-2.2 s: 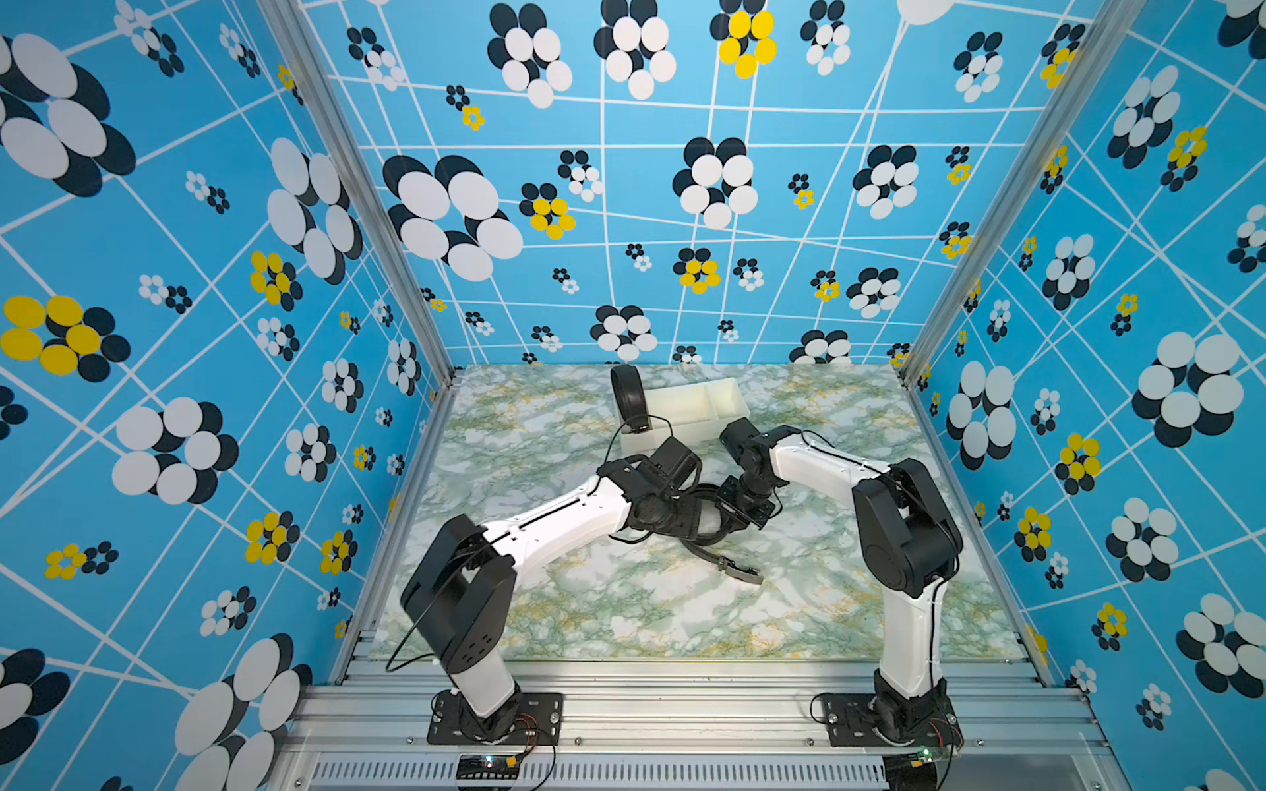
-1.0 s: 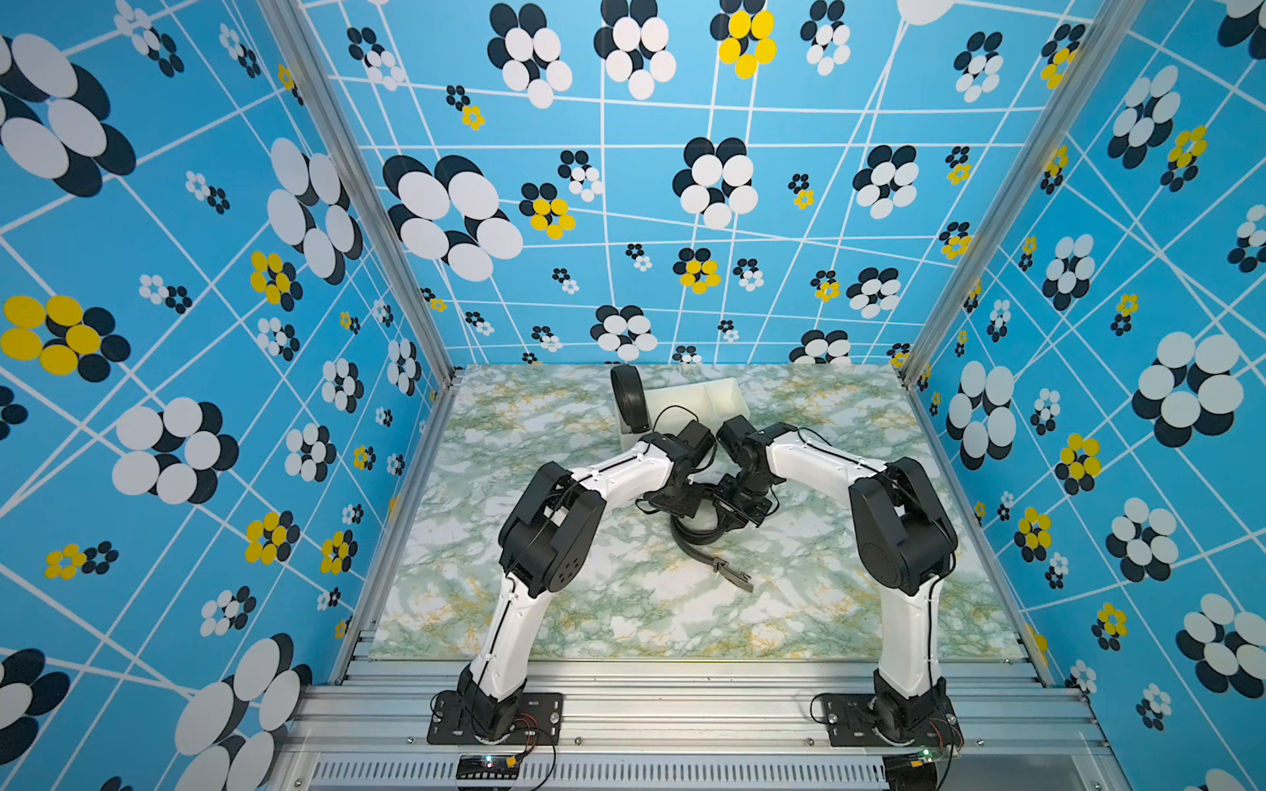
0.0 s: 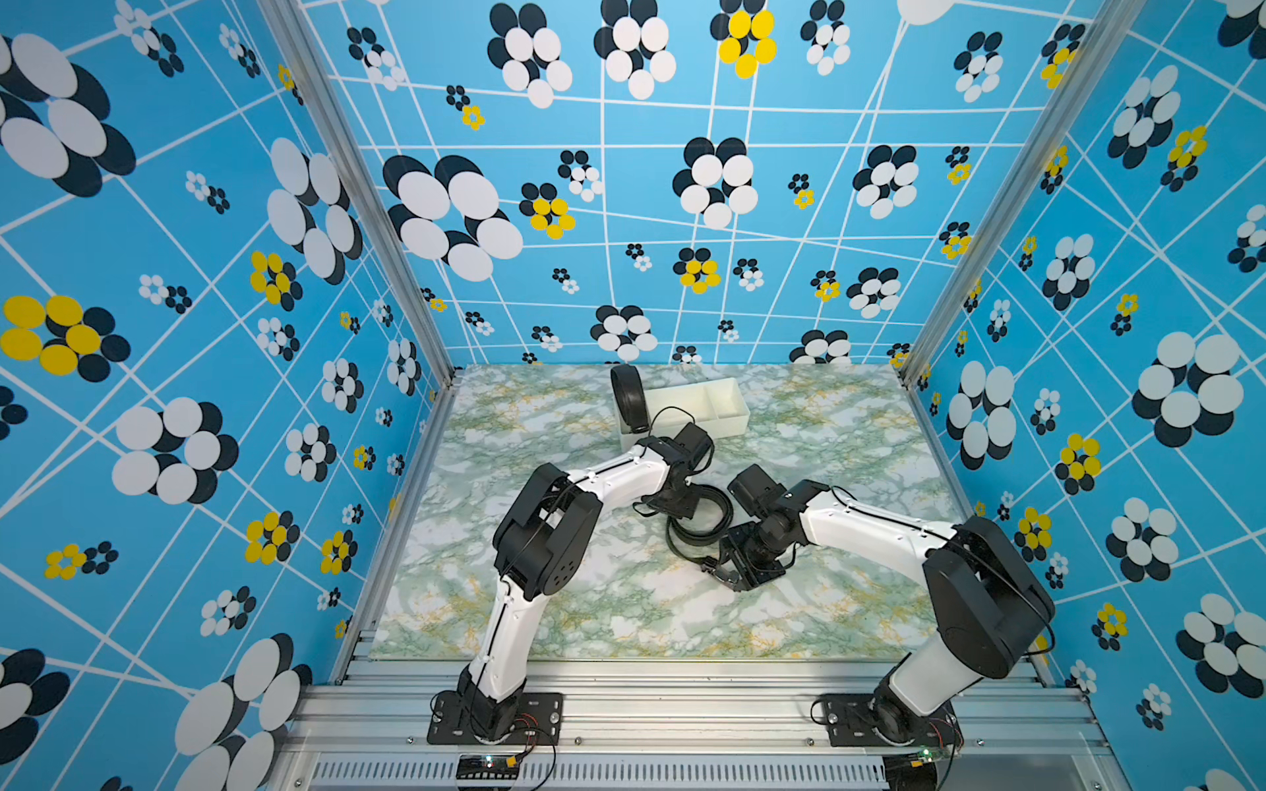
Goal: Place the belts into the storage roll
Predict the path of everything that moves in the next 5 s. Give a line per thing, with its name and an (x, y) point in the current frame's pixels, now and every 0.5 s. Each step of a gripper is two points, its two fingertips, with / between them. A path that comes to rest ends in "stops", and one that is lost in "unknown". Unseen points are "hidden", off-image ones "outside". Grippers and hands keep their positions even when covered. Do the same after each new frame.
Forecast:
robot's right gripper: (722, 565)/(736, 588) (718, 547)/(736, 579) (711, 559)/(726, 591) (683, 584)/(706, 627) (714, 554)/(728, 600) (714, 540)/(723, 578) (700, 551)/(707, 573) (708, 551)/(719, 577) (710, 547)/(723, 575) (718, 558)/(733, 588) (721, 573)/(725, 580)

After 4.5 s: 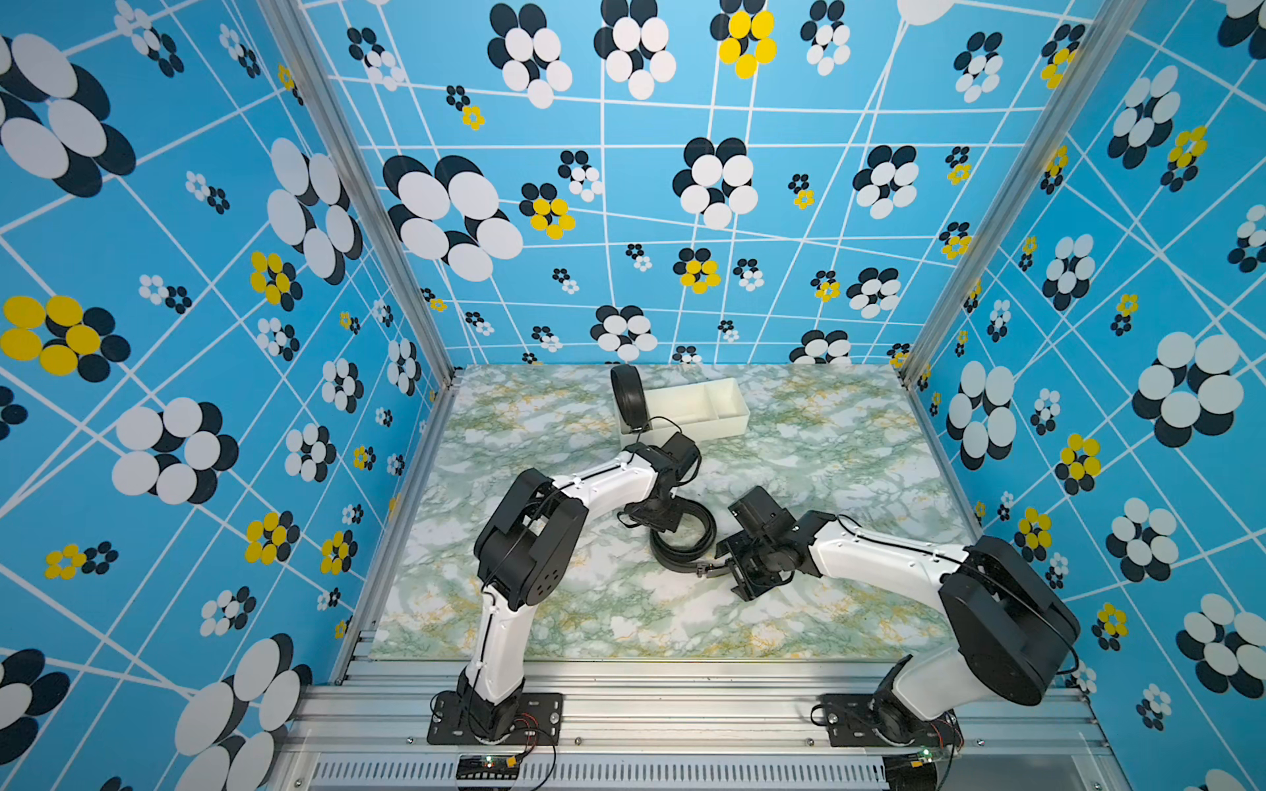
black belt with buckle: (684, 536) (684, 533) (685, 532) (687, 533) (696, 538) (704, 547) stops
robot's left gripper: (655, 523)/(662, 525) (654, 521)/(661, 524) (651, 520)/(661, 525) (640, 511)/(645, 514) (672, 529)/(676, 534) (682, 532)/(687, 537) (688, 532)/(692, 537) stops
robot's right gripper: (718, 558)/(733, 588) (721, 573)/(725, 580) (735, 576)/(739, 582) (753, 591)/(758, 597) (753, 511)/(758, 515) (725, 498)/(743, 512) (778, 456)/(799, 467) (749, 569)/(753, 543) (750, 587)/(743, 559) (736, 574)/(725, 547) (736, 579)/(725, 551)

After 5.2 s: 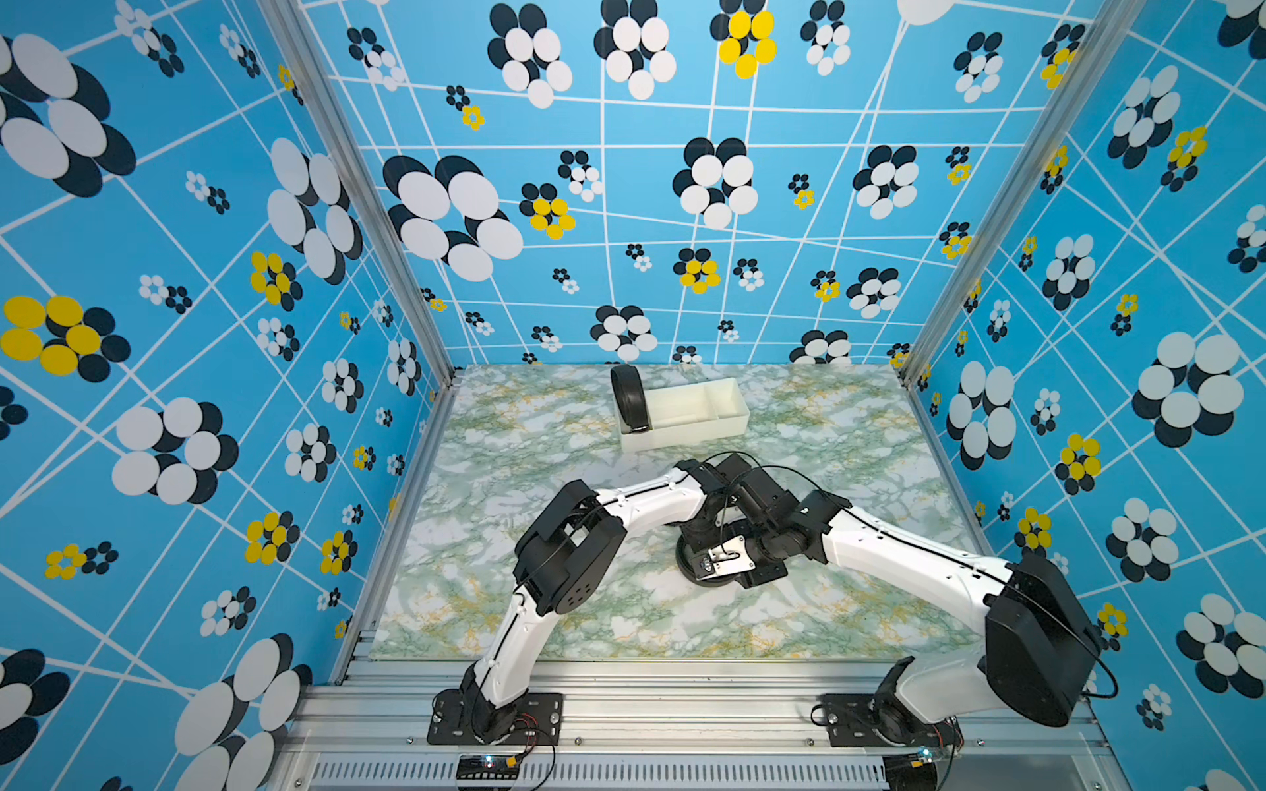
black belt with buckle: (708, 554) (708, 554) (709, 561) (712, 568) (695, 546) (686, 540) (684, 508) (704, 431) (717, 376) (716, 356) (722, 371)
robot's left gripper: (696, 532)/(698, 539) (696, 533)/(699, 540) (699, 536)/(701, 543) (707, 536)/(718, 571) (683, 528)/(708, 559) (697, 453)/(726, 467) (626, 424)/(662, 426) (607, 494)/(643, 490) (613, 521)/(643, 513) stops
robot's right gripper: (737, 577)/(726, 549) (735, 586)/(725, 556) (730, 582)/(727, 575) (730, 600)/(728, 595) (705, 581)/(704, 577) (697, 586)/(696, 581) (675, 536)/(675, 532) (694, 431)/(696, 430) (705, 372)/(706, 371) (705, 356)/(706, 354) (713, 369)/(714, 367)

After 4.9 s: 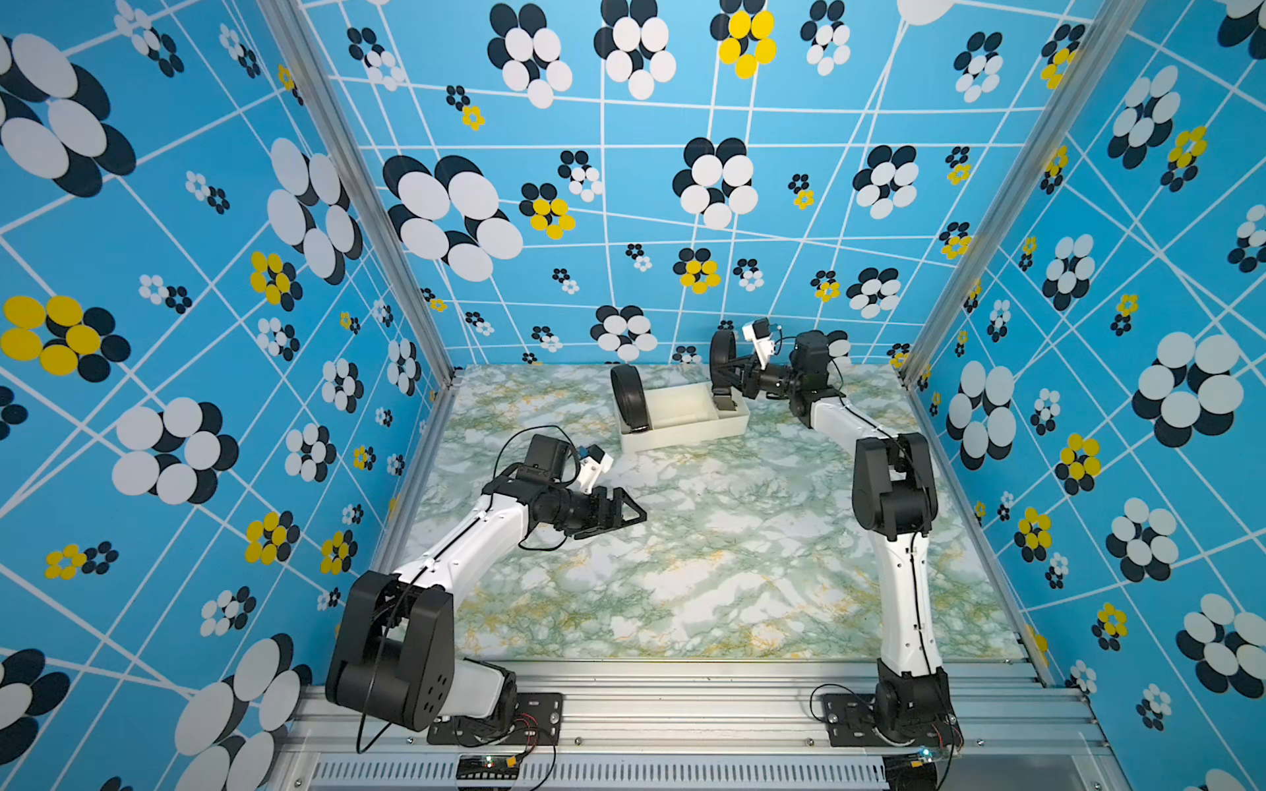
black belt with buckle: (722, 366) (724, 392) (724, 397) (724, 404) (724, 407) (724, 407) (724, 407) (724, 407) (725, 408) (730, 410) (736, 411)
robot's right gripper: (713, 366)/(715, 365) (715, 397)/(715, 396) (716, 412)/(717, 411) (717, 432)/(720, 418) (719, 433)/(726, 412) (750, 386)/(777, 378) (686, 399)/(729, 398) (706, 406)/(752, 402) (707, 408)/(746, 404) (721, 403)/(734, 402) (728, 410)/(750, 411)

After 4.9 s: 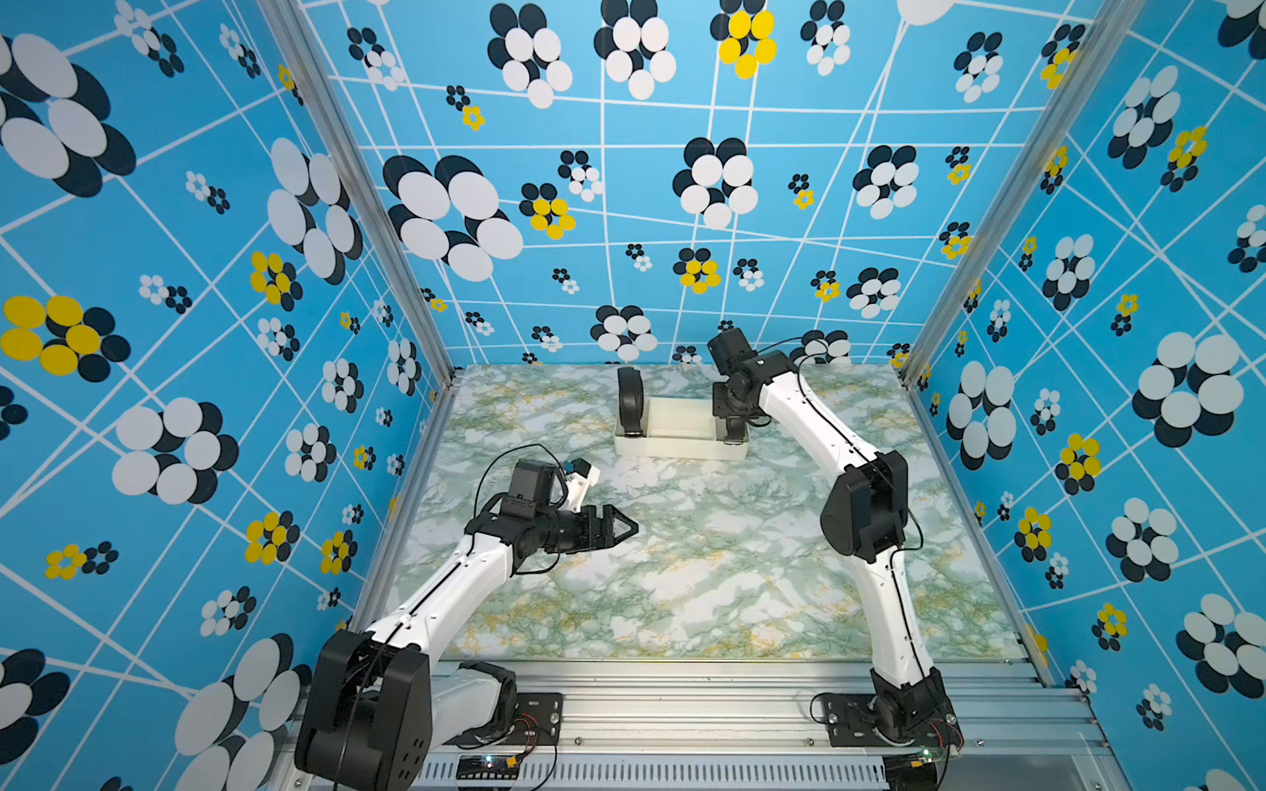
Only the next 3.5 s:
robot's left gripper: (607, 534)/(637, 528) (608, 536)/(637, 529) (580, 506)/(620, 504) (508, 493)/(559, 491) (502, 490)/(549, 486) (512, 476)/(557, 478) stops
robot's right gripper: (729, 408)/(742, 408) (721, 412)/(764, 415) (766, 394)/(814, 398) (799, 467)/(845, 465) (813, 474)/(859, 472) (810, 479)/(855, 476) (818, 481)/(864, 482) (825, 472)/(871, 475)

